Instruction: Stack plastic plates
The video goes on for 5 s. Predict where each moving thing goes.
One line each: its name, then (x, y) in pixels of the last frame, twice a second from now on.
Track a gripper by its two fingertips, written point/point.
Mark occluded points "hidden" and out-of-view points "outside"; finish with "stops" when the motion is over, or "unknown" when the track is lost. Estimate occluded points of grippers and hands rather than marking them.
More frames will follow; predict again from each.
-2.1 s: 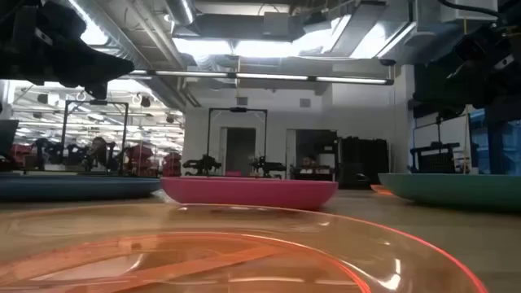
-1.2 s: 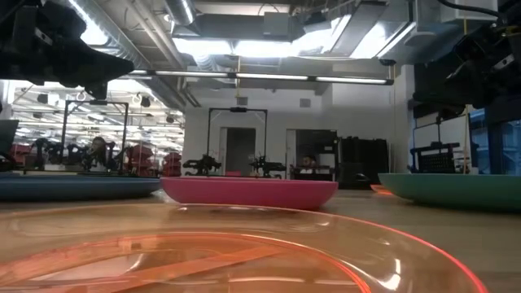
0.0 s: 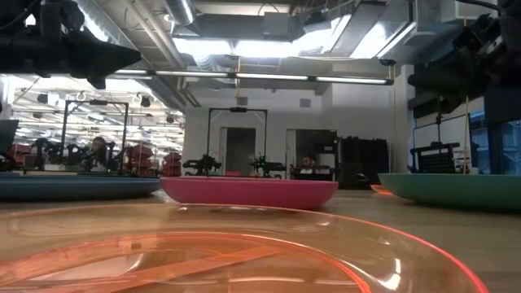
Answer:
green plastic plate: (480, 190) (480, 190) (480, 190) (480, 190) (480, 190) (479, 189) (457, 187) (445, 187) (406, 173) (422, 181) (421, 173)
pink plastic plate: (249, 192) (249, 192) (249, 192) (249, 192) (249, 192) (249, 192) (249, 192) (247, 192) (236, 192) stops
robot's left gripper: (142, 57)/(142, 56) (154, 56)/(154, 56) (157, 67)/(156, 66) (157, 66)/(157, 65) (157, 66)/(157, 65) (158, 67)/(157, 67) (158, 60)/(158, 60) (159, 54)/(159, 54) stops
robot's right gripper: (410, 81)/(410, 81) (394, 90)/(394, 90) (373, 118)/(372, 119) (386, 149)/(375, 147) (394, 180)/(377, 174) (390, 185)/(382, 182) (384, 182)/(383, 182) (381, 165)/(381, 165) (366, 135)/(366, 136) (388, 155)/(388, 155) (394, 169)/(393, 169)

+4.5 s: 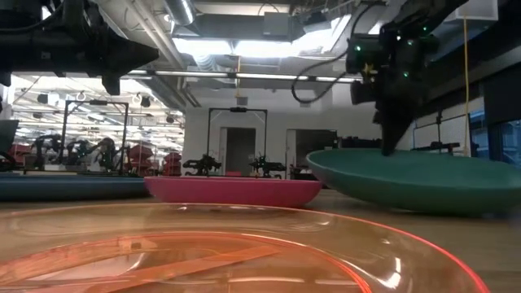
green plastic plate: (422, 181) (421, 173) (420, 166) (418, 162) (411, 170) (404, 178) (400, 187) (399, 188) (399, 185) (399, 176) (328, 114)
pink plastic plate: (233, 191) (233, 191) (233, 191) (231, 191) (221, 191) (210, 191) (208, 190) stops
robot's right gripper: (388, 155)/(388, 155) (394, 169)/(393, 169) (395, 189)/(394, 188) (393, 192)/(393, 192) (376, 170)/(376, 170) (381, 161)/(381, 161) (376, 174)/(376, 175) (370, 184)/(370, 185) (367, 183)/(367, 183) (375, 158)/(375, 158) (323, 115)/(323, 115)

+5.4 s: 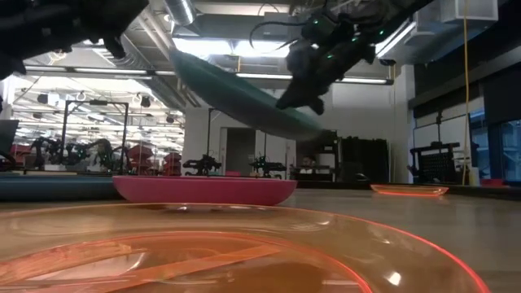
green plastic plate: (248, 97) (176, 101) (106, 106) (70, 117) (63, 134) (58, 160) (55, 170) stops
pink plastic plate: (204, 190) (204, 190) (204, 190) (209, 191) (216, 191) stops
robot's left gripper: outside outside outside outside outside outside outside (229, 65)/(229, 65) (230, 90)/(229, 86) (223, 153)/(224, 151) (218, 173)/(219, 171)
robot's right gripper: (274, 108)/(274, 108) (221, 111)/(221, 111) (172, 120)/(173, 120) (155, 131)/(155, 131) (150, 137)/(154, 141) (167, 119)/(172, 125) (258, 120)/(260, 123) (307, 127)/(303, 130) (306, 120)/(302, 123) (305, 124)/(302, 126) (306, 130)/(302, 132)

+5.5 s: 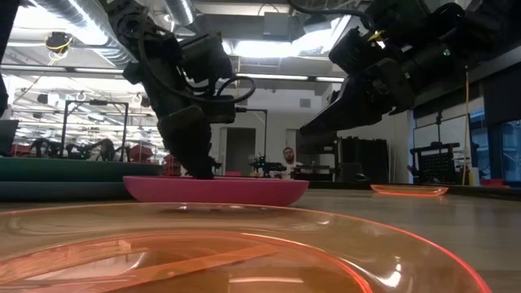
green plastic plate: (55, 170) (55, 170) (55, 170) (55, 170) (58, 170) (64, 170) (69, 170) stops
pink plastic plate: (216, 191) (217, 189) (211, 165) (173, 111) (123, 108) (95, 144) (96, 159) (96, 168) stops
robot's left gripper: (214, 190)/(214, 190) (222, 184)/(222, 184) (222, 146)/(222, 146) (187, 94)/(187, 93) (135, 93)/(135, 92) (92, 134)/(92, 134) (92, 141)/(93, 142) (141, 104)/(142, 102) (202, 112)/(202, 114) (234, 152)/(234, 155) (234, 178)/(235, 181)
robot's right gripper: (305, 132)/(302, 134) (305, 132)/(302, 134) (314, 123)/(310, 126) (321, 122)/(318, 125) stops

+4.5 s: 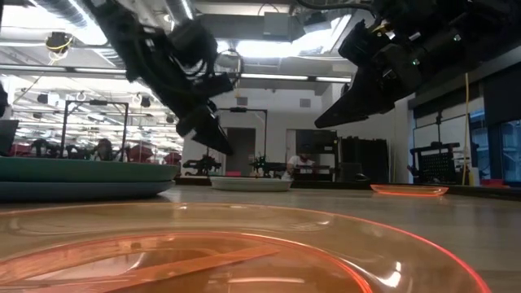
white plastic plate: (251, 184) (250, 184) (235, 183) (228, 172) (194, 143) hidden hidden hidden hidden hidden hidden
translucent orange plate: (204, 265) (204, 265) (204, 265) (204, 265) (204, 265) (204, 265) (204, 265) (204, 265) (204, 265) (204, 265) (185, 264)
robot's left gripper: (234, 152)/(234, 155) (234, 178)/(235, 181) (233, 186)/(233, 188) (235, 181)/(235, 182) (217, 122)/(217, 122) (106, 95)/(105, 94) (75, 127)/(74, 126) (84, 126)/(74, 121) (118, 70)/(103, 59) (119, 100)/(104, 98) (104, 126)/(83, 126)
robot's right gripper: (319, 124)/(317, 127) (320, 124)/(317, 127) (320, 124)/(317, 127) (320, 124)/(317, 127) (320, 125)/(317, 127) (320, 124)/(317, 127) (319, 124)/(317, 126) (319, 113)/(316, 119) (293, 118)/(286, 127) (264, 175)/(263, 189) (266, 221)/(268, 231)

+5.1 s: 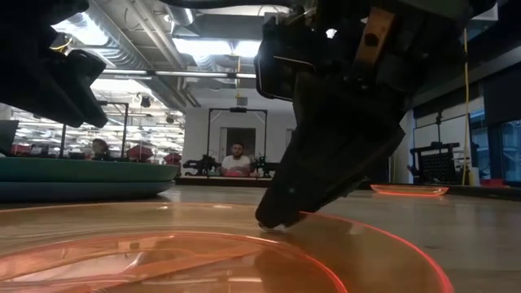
translucent orange plate: (181, 264) (158, 200) (135, 137) (117, 116) (103, 116) (100, 144) (98, 160) hidden hidden hidden hidden
robot's left gripper: (104, 125)/(83, 125) (103, 105)/(80, 103) (118, 15)/(101, 4) outside outside outside outside (126, 0)/outside (164, 46)/(147, 31) (161, 26)/(137, 4) (150, 35)/(128, 15)
robot's right gripper: (266, 224)/(269, 232) (258, 211)/(258, 211) (197, 121)/(197, 121) (190, 102)/(190, 103) (153, 109)/(154, 110) (151, 137)/(151, 137) (149, 140)/(159, 144) (200, 106)/(208, 108) (289, 103)/(294, 103) (373, 166)/(378, 162) (385, 189)/(391, 185)

